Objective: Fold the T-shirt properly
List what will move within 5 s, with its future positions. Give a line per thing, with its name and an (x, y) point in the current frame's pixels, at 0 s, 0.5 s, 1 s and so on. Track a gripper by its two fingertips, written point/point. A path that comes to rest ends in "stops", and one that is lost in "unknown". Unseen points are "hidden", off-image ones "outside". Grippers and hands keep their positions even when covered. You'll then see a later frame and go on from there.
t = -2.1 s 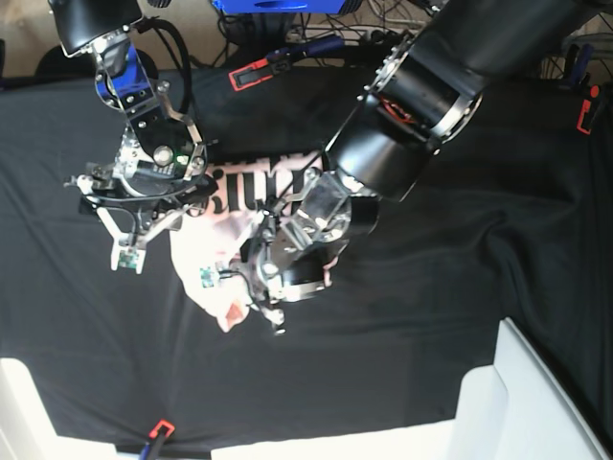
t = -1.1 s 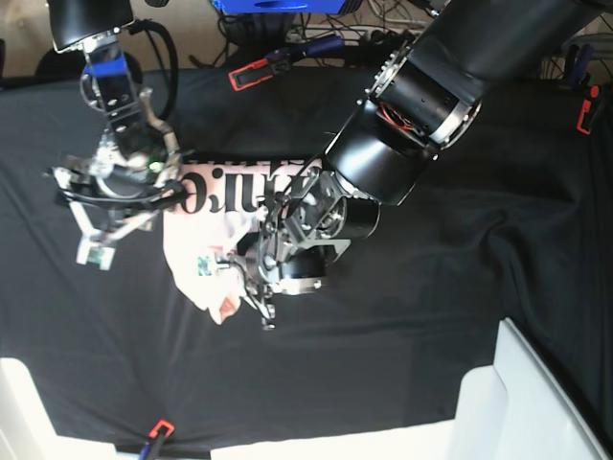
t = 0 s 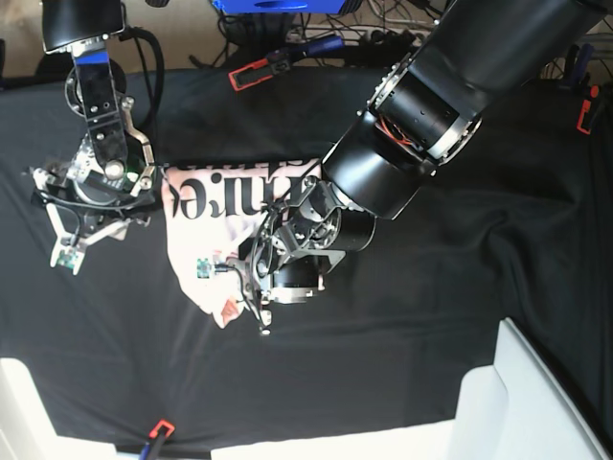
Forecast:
pale pink T-shirt with black lettering: (243, 233) (246, 242) (246, 249) stops
robot's left gripper: (257, 272)/(257, 264) (270, 308)/(270, 282) (270, 358)/(269, 331) (279, 310)/(278, 308) (313, 239)/(312, 238) (352, 218)/(333, 201) (365, 186)/(346, 168) (334, 179)/(313, 161) (330, 165)/(322, 157) (330, 154)/(323, 149) (301, 221)/(294, 214)
robot's right gripper: (91, 222)/(56, 207) (92, 221)/(57, 205) (93, 219)/(58, 204) (119, 211)/(82, 200) (191, 188)/(190, 188) (170, 186)/(151, 193) (148, 188)/(127, 192) (144, 179)/(124, 184) (144, 179)/(125, 184) (145, 179)/(125, 184) (172, 193)/(154, 199)

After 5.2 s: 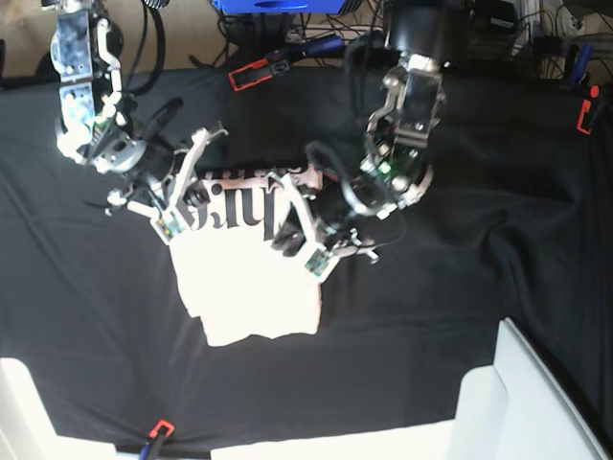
robot's left gripper: (285, 242)/(278, 236) (275, 229)/(269, 224) (305, 226)/(298, 221) (274, 288)/(268, 284) (318, 281)/(311, 278) (323, 314)/(316, 310) (272, 310)/(266, 307) (315, 348)/(308, 346) (377, 244)/(370, 238) (432, 97)/(425, 92) outside
robot's right gripper: (204, 196)/(203, 196) (218, 207)/(217, 208) (215, 193)/(215, 193) (207, 245)/(206, 245) (215, 256)/(214, 256) (205, 262)/(204, 262) (210, 287)/(210, 287) (207, 292)/(206, 292) (177, 243)/(177, 243) (143, 110)/(143, 110) outside

